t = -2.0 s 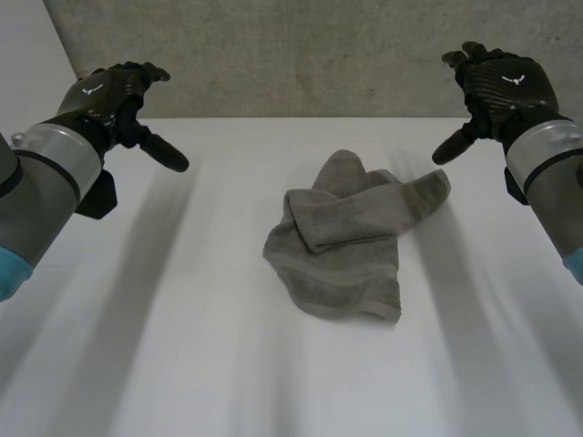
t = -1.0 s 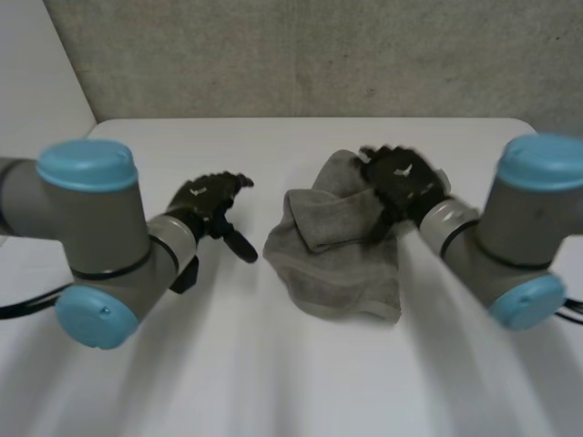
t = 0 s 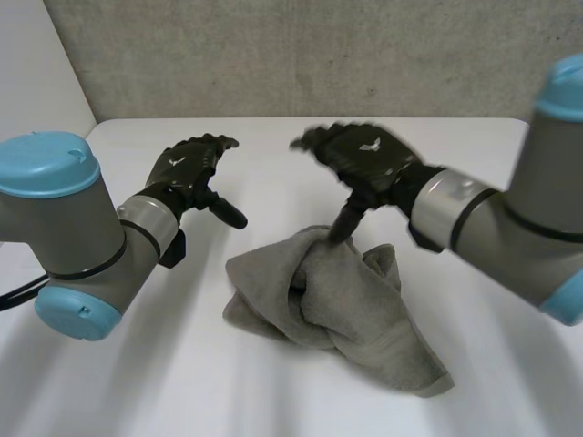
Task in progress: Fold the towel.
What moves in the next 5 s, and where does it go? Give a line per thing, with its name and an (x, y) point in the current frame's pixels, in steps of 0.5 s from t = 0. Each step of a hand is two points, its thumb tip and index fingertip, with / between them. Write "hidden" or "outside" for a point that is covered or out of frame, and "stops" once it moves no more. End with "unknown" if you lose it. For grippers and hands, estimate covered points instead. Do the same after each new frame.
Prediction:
gray towel: (332, 303) (332, 303) (319, 208) (293, 252) (271, 285) (271, 277) (270, 269) (277, 258) (288, 249) (295, 250) (298, 250)
left robot hand: (244, 224)/(237, 144) (278, 333)/(276, 240) (261, 196)/(262, 143) (237, 216)/(248, 155) (225, 241)/(244, 172) (258, 288)/(278, 213) (290, 334)/(312, 255) (290, 301)/(302, 230) (193, 236)/(192, 160) (175, 262)/(186, 173) (201, 329)/(247, 246)
right robot hand: (333, 239)/(292, 146) (384, 343)/(337, 247) (357, 177)/(332, 112) (341, 209)/(315, 137) (329, 237)/(303, 161) (332, 249)/(311, 185) (334, 261)/(319, 209) (343, 222)/(335, 187) (397, 235)/(378, 185) (417, 285)/(377, 200) (367, 344)/(315, 259)

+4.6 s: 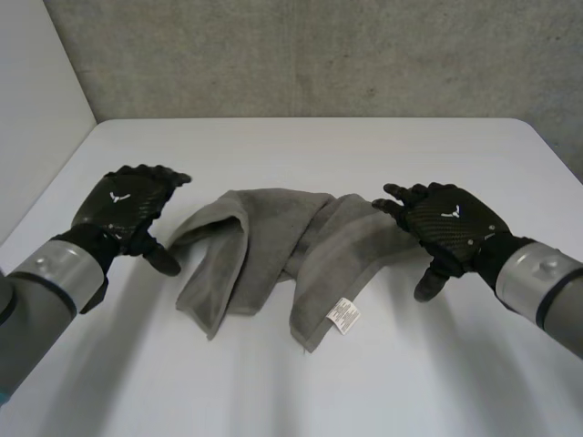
left robot hand: (175, 271)/(189, 179) (208, 343)/(261, 263) (186, 313)/(230, 234) (164, 282)/(199, 204) (187, 295)/(237, 213) (203, 340)/(258, 281) (205, 336)/(246, 291) (198, 342)/(241, 287) (196, 344)/(238, 289) (202, 329)/(230, 286) (203, 319)/(226, 281)
right robot hand: (420, 297)/(374, 204) (353, 356)/(301, 272) (370, 317)/(332, 255) (387, 278)/(364, 238) (397, 255)/(383, 228) (396, 265)/(381, 239) (394, 270)/(379, 245) (393, 272)/(378, 246) (392, 274)/(378, 248) (392, 277)/(377, 252) (391, 279)/(377, 254)

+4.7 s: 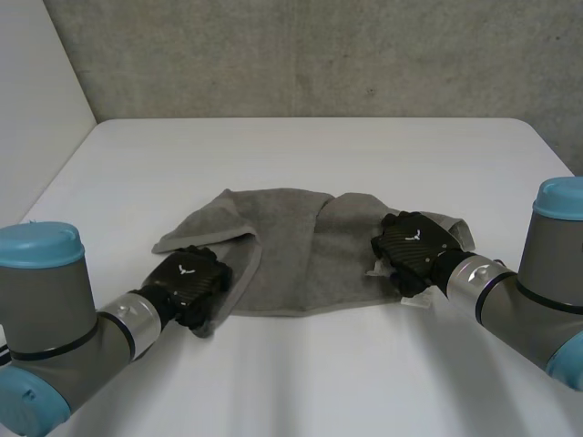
gray towel: (305, 255) (305, 256) (305, 257) (305, 257) (305, 257) (305, 257) (305, 256) (300, 235) (344, 64) (319, 114) (281, 208)
left robot hand: (204, 323)/(227, 285) (202, 316)/(225, 279) (200, 310)/(224, 273) (186, 315)/(203, 271) (175, 319)/(187, 269) (181, 315)/(189, 272) (178, 300)/(187, 274) (145, 249)/(148, 224) outside outside (151, 251)/(137, 214)
right robot hand: (392, 279)/(377, 253) (391, 280)/(376, 254) (391, 281)/(375, 256) (390, 283)/(375, 258) (390, 285)/(375, 260) (390, 286)/(375, 260) (390, 288)/(375, 262) (429, 251)/(414, 225) outside outside (420, 219)/(411, 192)

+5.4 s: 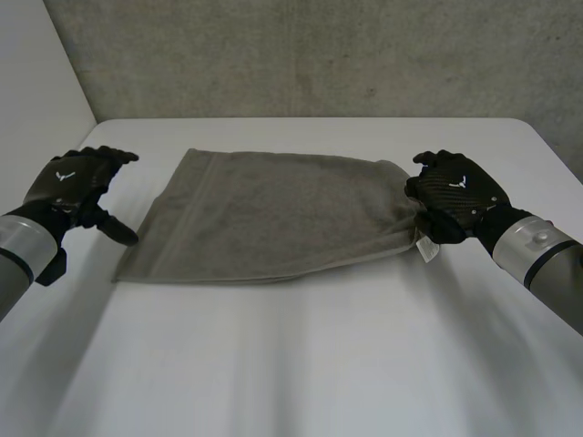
gray towel: (272, 215) (275, 215) (287, 213) (289, 213) (292, 214) (295, 214) (290, 203) (282, 188) (279, 127) (290, 109) (264, 190)
left robot hand: (135, 241)/(137, 157) (136, 294)/(172, 219) (161, 302)/(186, 237) (172, 284)/(185, 244) (173, 279)/(185, 250) (172, 266)/(182, 247) (139, 215)/(146, 196) (89, 161)/(96, 139) (116, 53)/(122, 32) (128, 69)/(137, 48) (128, 155)/(132, 134)
right robot hand: (418, 219)/(408, 193) (425, 215)/(417, 188) (442, 205)/(439, 179) (440, 209)/(437, 182) (441, 210)/(438, 183) (441, 211)/(438, 185) (461, 185)/(459, 162) (493, 141)/(493, 120) (452, 25)/(443, 5) (428, 88)/(414, 63) (435, 180)/(429, 161)

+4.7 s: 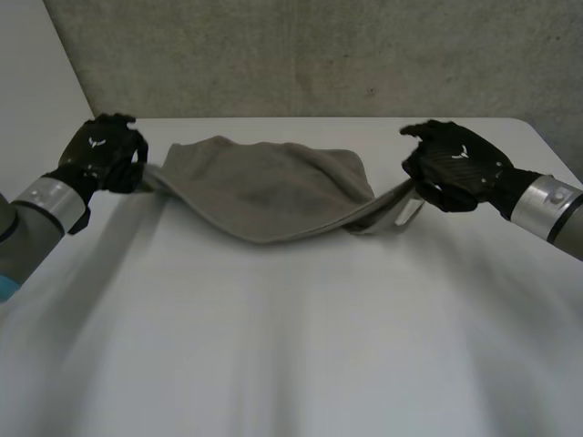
gray towel: (274, 188) (257, 192) (274, 226) (298, 251) (310, 259) (310, 259) (309, 257) (305, 253) (292, 237) (286, 213) (304, 77)
left robot hand: (142, 184)/(143, 162) (119, 136)/(125, 115) (149, 194)/(155, 174) (160, 213)/(166, 195) (159, 211)/(165, 194) (159, 212)/(165, 195) (159, 214)/(166, 197) (159, 214)/(165, 198) (151, 204)/(158, 188) (159, 168)/(169, 147) (135, 64)/(144, 44)
right robot hand: (418, 188)/(408, 170) (445, 175)/(444, 155) (432, 227)/(421, 173) (428, 252)/(412, 183) (452, 275)/(427, 202) (487, 323)/(449, 252) (494, 338)/(459, 274) (483, 315)/(462, 266) (497, 234)/(489, 215) (450, 167)/(449, 119) (470, 107)/(461, 78)

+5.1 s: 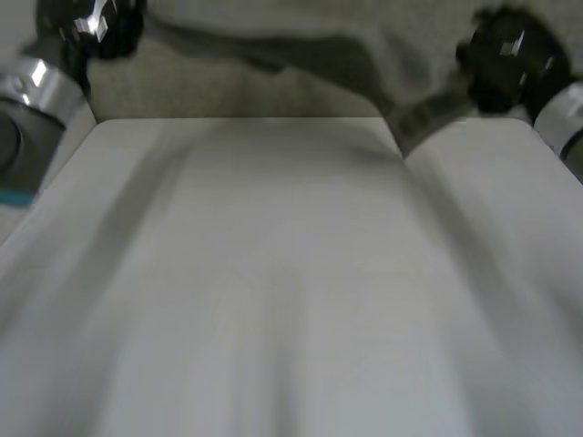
gray towel: (308, 50) (304, 204) (319, 228) (302, 36) (310, 198) (310, 177) (313, 103) (306, 49) (313, 145) (329, 232) (324, 254)
left robot hand: (130, 44)/(139, 24) (171, 217)/(180, 198) (159, 232)/(166, 216) outside (148, 174)/(160, 151) (104, 63)/(112, 42) outside (130, 22)/(140, 5) (153, 147)/(162, 130) (165, 259)/(173, 244) (110, 245)/(119, 231)
right robot hand: (474, 95)/(464, 70) (468, 238)/(456, 218) (486, 249)/(477, 229) outside (469, 178)/(460, 157) (579, 56)/(579, 25) outside (484, 23)/(474, 3) (498, 143)/(489, 124) (549, 245)/(541, 227) (526, 293)/(515, 277)

